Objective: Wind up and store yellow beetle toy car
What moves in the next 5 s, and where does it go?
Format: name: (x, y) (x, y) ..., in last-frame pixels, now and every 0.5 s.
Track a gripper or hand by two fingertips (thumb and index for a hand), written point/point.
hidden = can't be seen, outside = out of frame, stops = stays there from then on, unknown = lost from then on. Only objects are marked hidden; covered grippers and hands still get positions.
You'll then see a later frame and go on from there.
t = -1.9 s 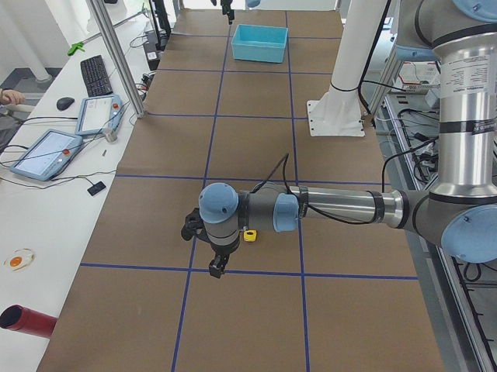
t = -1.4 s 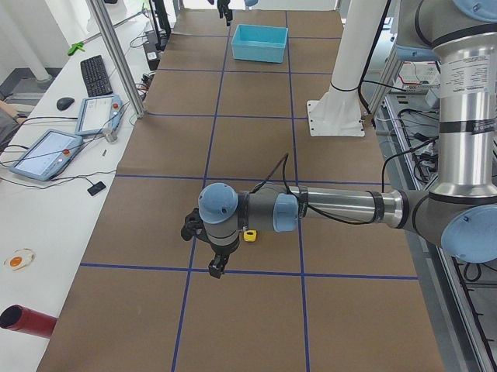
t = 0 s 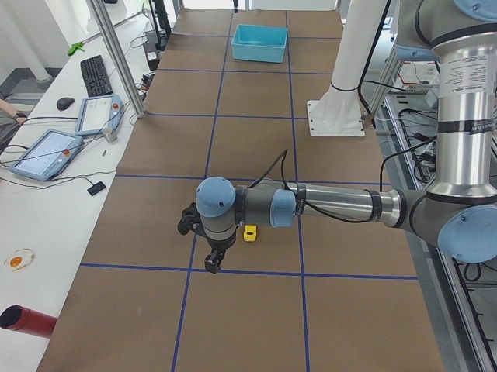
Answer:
robot's left gripper: (217, 267)/(231, 241) (217, 265)/(230, 239) (214, 246)/(230, 223) (218, 217)/(240, 202) (226, 203)/(249, 195) (226, 201)/(249, 198) (228, 205)/(252, 205) (233, 210)/(256, 211) (243, 211)/(266, 212) (246, 214)/(268, 215) (245, 216)/(267, 217)

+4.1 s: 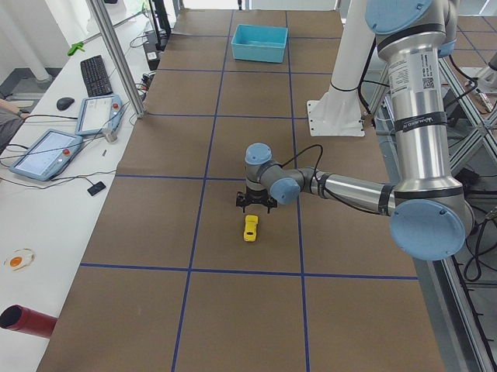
robot's left gripper: (245, 212)/(267, 213) (245, 214)/(267, 215) (244, 216)/(266, 217) (244, 218)/(266, 218) (243, 219)/(265, 220) (243, 221)/(264, 221) (242, 221)/(264, 222) (243, 222)/(262, 222) (245, 223)/(260, 223) (245, 221)/(257, 221) (241, 216)/(253, 217)

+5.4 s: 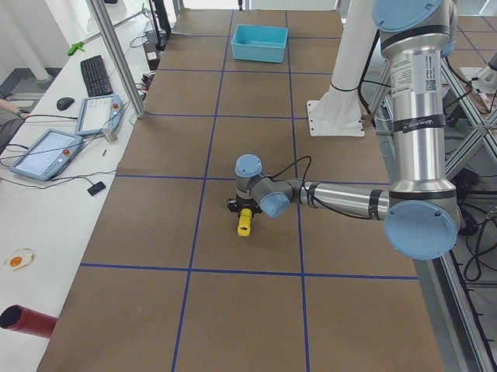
yellow beetle toy car: (245, 222) (245, 225) (245, 227) (245, 228) (245, 230) (245, 232) (245, 236) (245, 240) (245, 244) (245, 247) (245, 249)
robot's left gripper: (239, 216)/(251, 217) (240, 218)/(252, 219) (240, 219)/(252, 220) (240, 221)/(252, 221) (240, 223)/(252, 223) (240, 225)/(252, 226) (240, 230)/(252, 230) (240, 233)/(252, 233) (240, 236)/(252, 236) (240, 239)/(252, 239) (241, 241)/(253, 241)

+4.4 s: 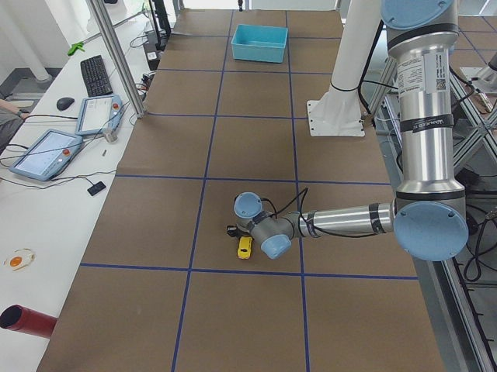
yellow beetle toy car: (245, 246) (245, 248) (246, 250) (247, 239) (252, 193) (256, 148) (257, 125) (258, 114) stops
robot's left gripper: (240, 238)/(252, 238) (240, 240)/(253, 240) (241, 243)/(254, 243) (239, 243)/(255, 243) (236, 242)/(259, 243) (235, 241)/(258, 242) (233, 237)/(255, 238) (229, 224)/(251, 222) (225, 214)/(247, 207) (222, 212)/(240, 198) (223, 209)/(236, 191)

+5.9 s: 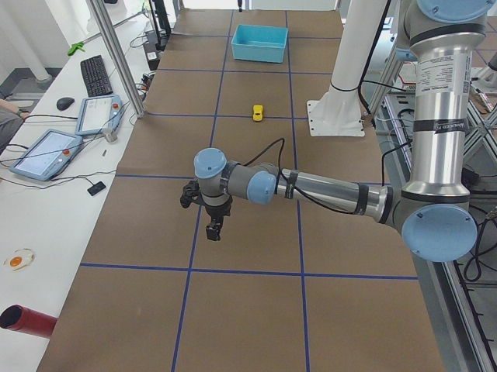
human hand: (22, 112)/(29, 114) outside outside outside outside (2, 127)/(9, 129) (11, 122)/(16, 126) (20, 116)/(25, 121) (22, 115)/(26, 119) stops
robot's left gripper: (217, 237)/(227, 215) (216, 252)/(226, 229) (217, 265)/(228, 240) (219, 268)/(229, 243) (220, 271)/(230, 246) (221, 274)/(230, 248) (221, 276)/(230, 250) stops
robot's right gripper: (249, 27)/(249, 20) (246, 24)/(246, 18) (244, 29)/(241, 24) (244, 46)/(236, 42) (258, 67)/(246, 64) (275, 80)/(260, 78) (288, 91)/(272, 89) (290, 105)/(273, 103) (285, 112)/(268, 110) (278, 117)/(261, 115) (274, 117)/(257, 115)

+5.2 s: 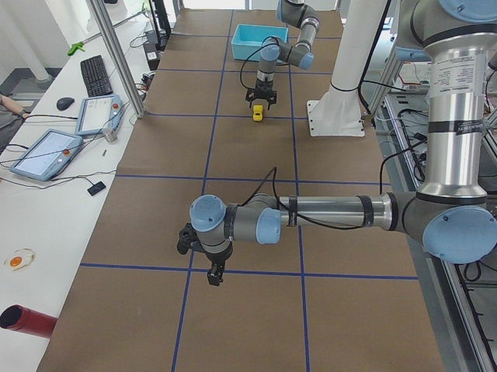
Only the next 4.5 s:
yellow beetle toy car: (258, 113) (258, 113) (258, 112) (258, 104) (258, 96) (259, 76) (261, 50) (262, 31) (262, 37) (262, 43)
robot's left gripper: (219, 280)/(228, 253) (219, 280)/(228, 253) (219, 280)/(228, 253) (219, 280)/(228, 253) (219, 280)/(228, 253) (219, 279)/(227, 253) (216, 274)/(225, 248) (213, 275)/(224, 249) (209, 275)/(220, 248) (210, 276)/(220, 250)
robot's right gripper: (273, 117)/(257, 115) (273, 118)/(256, 116) (273, 120)/(256, 119) (270, 121)/(261, 120) (268, 106)/(260, 106) (262, 78)/(254, 78) (269, 51)/(261, 50) (272, 45)/(265, 45) (271, 53)/(265, 53) (273, 54)/(266, 55)

